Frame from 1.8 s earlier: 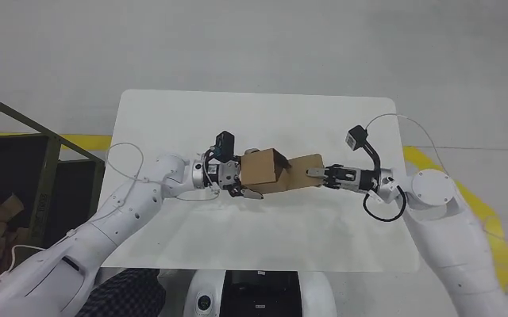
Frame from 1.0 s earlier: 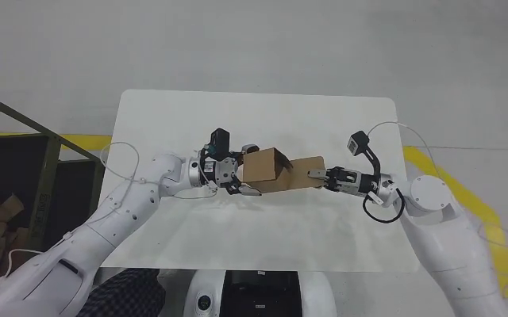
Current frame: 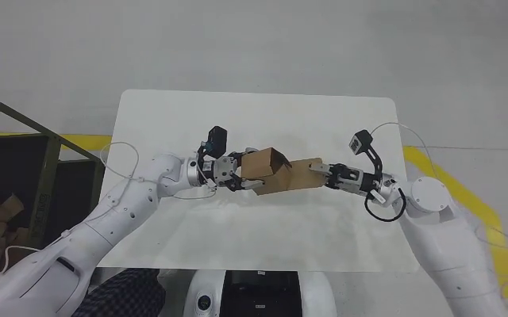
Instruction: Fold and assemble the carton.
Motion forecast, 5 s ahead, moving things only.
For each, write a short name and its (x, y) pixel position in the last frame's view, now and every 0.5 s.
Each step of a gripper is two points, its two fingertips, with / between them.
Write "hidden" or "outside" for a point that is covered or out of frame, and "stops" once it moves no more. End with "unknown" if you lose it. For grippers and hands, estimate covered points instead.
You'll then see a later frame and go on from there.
robot's left gripper: (261, 154)/(263, 187) (259, 152)/(261, 185) (262, 157)/(263, 190) (267, 161)/(267, 195) (267, 158)/(268, 192) (266, 157)/(268, 190) (270, 160)/(271, 193) (271, 162)/(272, 196) stops
robot's right gripper: (310, 165)/(308, 171) (335, 154)/(321, 172) (314, 167)/(314, 168) (303, 170)/(303, 171) (305, 167)/(305, 168) (294, 176)/(294, 176) (293, 173)/(293, 174) (299, 167)/(299, 167) (292, 168)/(292, 168) (296, 166)/(296, 166) (291, 168)/(292, 172)

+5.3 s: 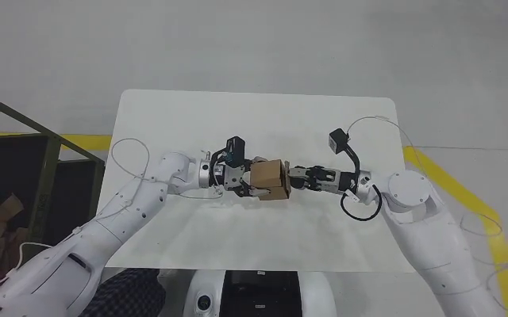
robot's left gripper: (268, 163)/(269, 196) (268, 163)/(269, 196) (270, 164)/(270, 198) (271, 163)/(271, 200) (268, 158)/(268, 206) (267, 155)/(268, 203) (264, 153)/(266, 200) (263, 151)/(266, 198) stops
robot's right gripper: (288, 171)/(290, 175) (287, 173)/(289, 176) (288, 174)/(289, 175) (285, 173)/(286, 174) (281, 175)/(282, 175) (278, 172)/(279, 173) (275, 175)/(277, 179) (275, 174)/(275, 181) (276, 172)/(275, 183) (276, 175)/(275, 181) (275, 178)/(275, 178)

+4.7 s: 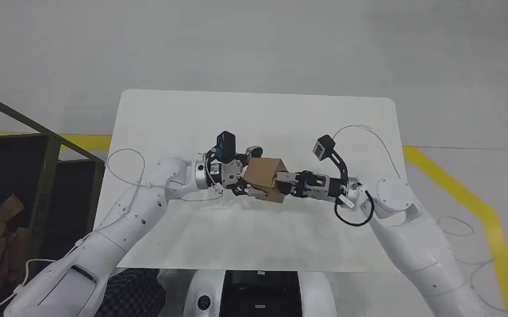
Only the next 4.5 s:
brown cardboard carton: (265, 179) (262, 174) (261, 174) (261, 184) (261, 189) stops
robot's left gripper: (262, 150)/(266, 197) (261, 150)/(265, 195) (261, 149)/(265, 194) (256, 154)/(261, 196) (244, 142)/(252, 185) (226, 124)/(241, 162) (215, 108)/(234, 142) (195, 92)/(218, 128) (185, 93)/(207, 128) (185, 93)/(207, 128)
robot's right gripper: (276, 175)/(275, 181) (275, 177)/(275, 177) (274, 176)/(274, 176) (285, 173)/(285, 173) (291, 172)/(291, 172) (333, 149)/(333, 149) (369, 122)/(369, 122) (394, 106)/(395, 107) (391, 101)/(404, 114) (390, 101)/(408, 119)

